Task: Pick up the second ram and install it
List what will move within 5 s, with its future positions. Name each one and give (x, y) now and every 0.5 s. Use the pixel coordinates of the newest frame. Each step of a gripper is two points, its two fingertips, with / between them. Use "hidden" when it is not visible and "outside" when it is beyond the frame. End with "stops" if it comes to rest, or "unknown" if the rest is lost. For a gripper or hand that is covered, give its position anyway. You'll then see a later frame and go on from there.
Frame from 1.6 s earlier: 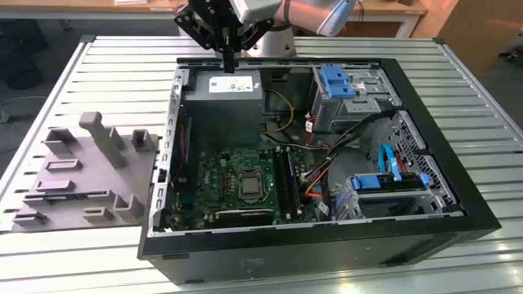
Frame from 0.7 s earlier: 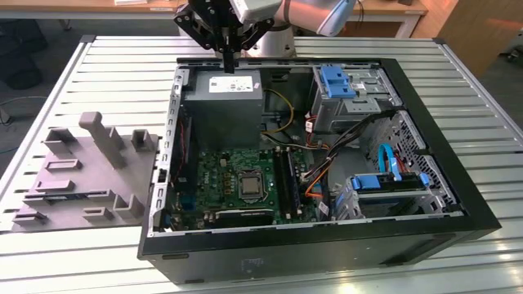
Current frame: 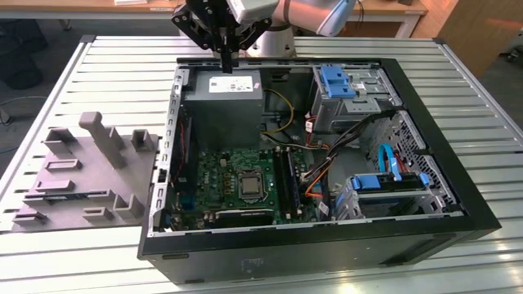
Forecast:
gripper: (229, 72)/(229, 72) (223, 72)/(223, 72) (217, 73)/(217, 73) (208, 73)/(208, 73) (198, 74)/(197, 74) (187, 75)/(187, 75) (176, 76)/(176, 76) (165, 76)/(164, 76) (153, 77)/(152, 77) (139, 77)/(139, 77) (126, 78)/(125, 78)

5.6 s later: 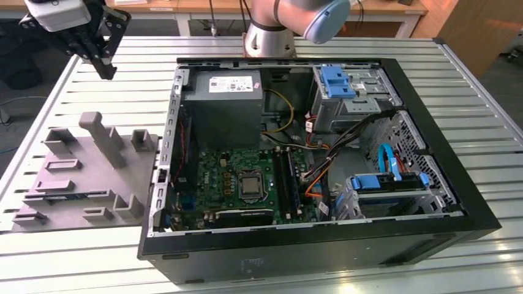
gripper: (112, 79)/(111, 79) (111, 79)/(110, 79) (105, 80)/(104, 80) (103, 80)/(103, 80) (93, 86)/(93, 86) (86, 91)/(85, 91) (79, 97)/(79, 97) (70, 103)/(69, 103) (61, 110)/(61, 110) (55, 116)/(54, 116) (51, 123)/(50, 123)

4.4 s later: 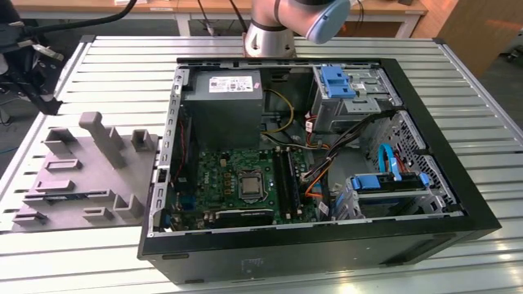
gripper: (56, 114)/(56, 114) (51, 122)/(51, 122) (49, 129)/(49, 129) (48, 134)/(47, 134) (49, 139)/(48, 139) (47, 143)/(47, 143) (46, 146)/(45, 146) (44, 151)/(44, 151) (42, 155)/(41, 155) (42, 160)/(42, 160) (45, 163)/(45, 163)

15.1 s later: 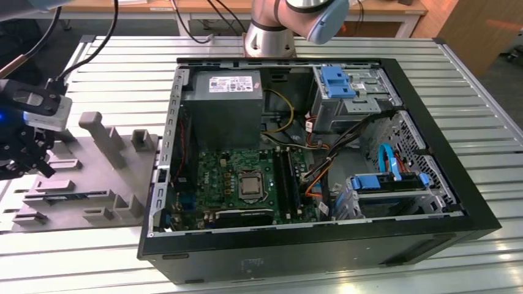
gripper: (50, 177)/(50, 177) (50, 178)/(50, 178) (50, 178)/(50, 178) (50, 179)/(50, 179) (50, 180)/(50, 180) (50, 180)/(50, 181) (51, 181)/(51, 181) (51, 183)/(51, 184) (52, 187)/(52, 187) (54, 190)/(54, 190) (56, 192)/(56, 192)

